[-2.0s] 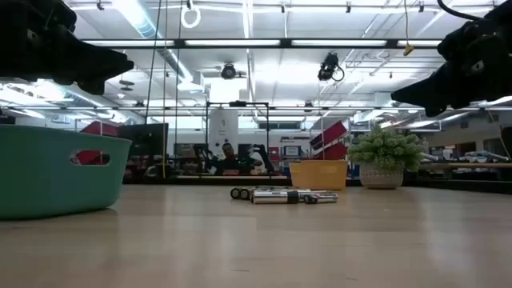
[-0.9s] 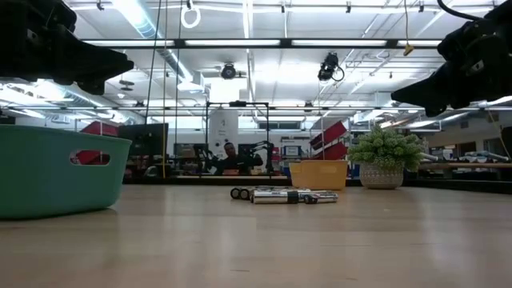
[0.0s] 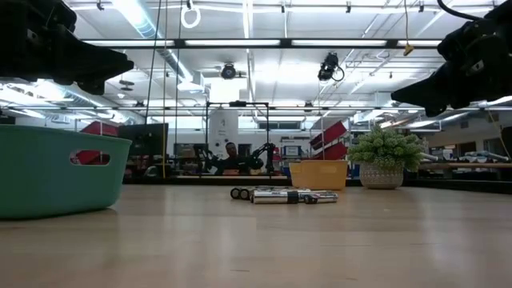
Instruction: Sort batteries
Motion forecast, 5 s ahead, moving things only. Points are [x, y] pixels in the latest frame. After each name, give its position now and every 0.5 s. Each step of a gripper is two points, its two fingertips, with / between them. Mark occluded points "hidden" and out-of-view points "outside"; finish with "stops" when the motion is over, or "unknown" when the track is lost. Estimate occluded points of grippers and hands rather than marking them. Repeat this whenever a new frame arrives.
robot's left gripper: [131, 65]/[125, 59] [131, 65]/[125, 59] [131, 65]/[125, 59] [131, 65]/[125, 59] [131, 62]/[125, 56] [126, 13]/[120, 3] [127, 16]/[121, 6] [130, 24]/[128, 18] [131, 27]/[129, 22] [136, 8]/[135, 4] [178, 44]/[179, 43]
robot's right gripper: [393, 97]/[393, 97] [393, 97]/[393, 97] [393, 97]/[393, 97] [393, 97]/[393, 97] [391, 87]/[391, 87] [392, 39]/[392, 39] [400, 28]/[400, 28] [399, 28]/[399, 28] [393, 36]/[393, 37] [359, 25]/[359, 25] [310, 47]/[310, 47]

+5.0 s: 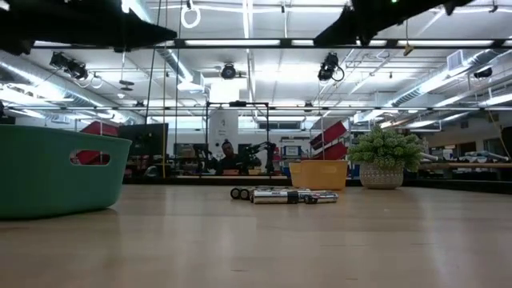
robot's left gripper: [176, 39]/[177, 38] [188, 70]/[188, 69] [188, 72]/[188, 72] [192, 89]/[192, 89] [198, 72]/[199, 73] [198, 70]/[200, 69] [196, 80]/[199, 76] stops
robot's right gripper: [312, 44]/[312, 44] [296, 81]/[296, 82] [270, 102]/[270, 102] [286, 145]/[286, 144] [289, 155]/[288, 152] [285, 166]/[284, 162] [292, 170]/[291, 165] [294, 171]/[292, 166] [291, 183]/[290, 177] stops

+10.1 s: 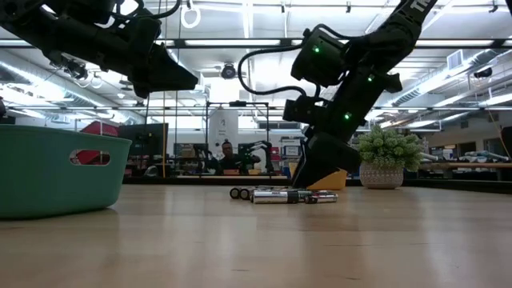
robot's right gripper: [296, 192]/[295, 186] [296, 192]/[295, 186] [298, 194]/[298, 190] [300, 194]/[300, 193] [297, 191]/[297, 191] [295, 183]/[295, 183] [274, 168]/[275, 167] [271, 164]/[273, 163] [271, 166]/[273, 164] [282, 176]/[284, 174] [283, 177]/[285, 175]

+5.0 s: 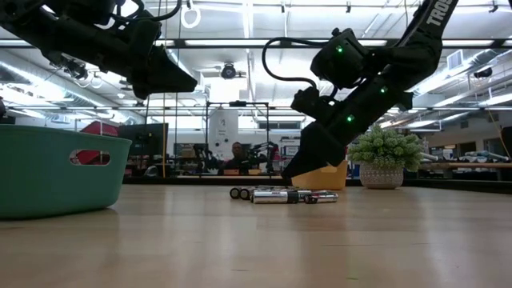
small silver and black battery: [288, 190] [288, 190] [288, 190] [288, 190] [288, 190] [284, 186] [282, 163] [297, 134] [319, 138] [316, 140] hidden
robot's right gripper: [283, 177]/[285, 175] [283, 177]/[285, 175] [284, 178]/[286, 176] [283, 195]/[286, 192] [285, 197]/[287, 195] [286, 197]/[286, 197] [283, 172]/[283, 172] [306, 122]/[306, 122] [323, 146]/[325, 146] [308, 124]/[311, 125] [300, 122]/[301, 122]

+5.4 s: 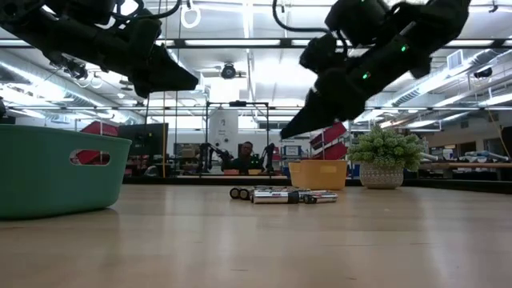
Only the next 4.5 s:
robot's left gripper: [195, 87]/[197, 83] [195, 87]/[197, 83] [194, 88]/[197, 83] [194, 90]/[197, 86] [192, 93]/[196, 90] [193, 90]/[196, 87] [194, 78]/[198, 74] [192, 85]/[196, 83] [193, 89]/[197, 87] [197, 99]/[202, 98]
robot's right gripper: [280, 136]/[281, 136] [244, 139]/[247, 140] [244, 141]/[246, 141] [247, 144]/[248, 143] [254, 145]/[254, 145] [240, 130]/[240, 130] [248, 166]/[248, 166] [289, 183]/[289, 183] [297, 190]/[295, 189] [294, 172]/[290, 169]

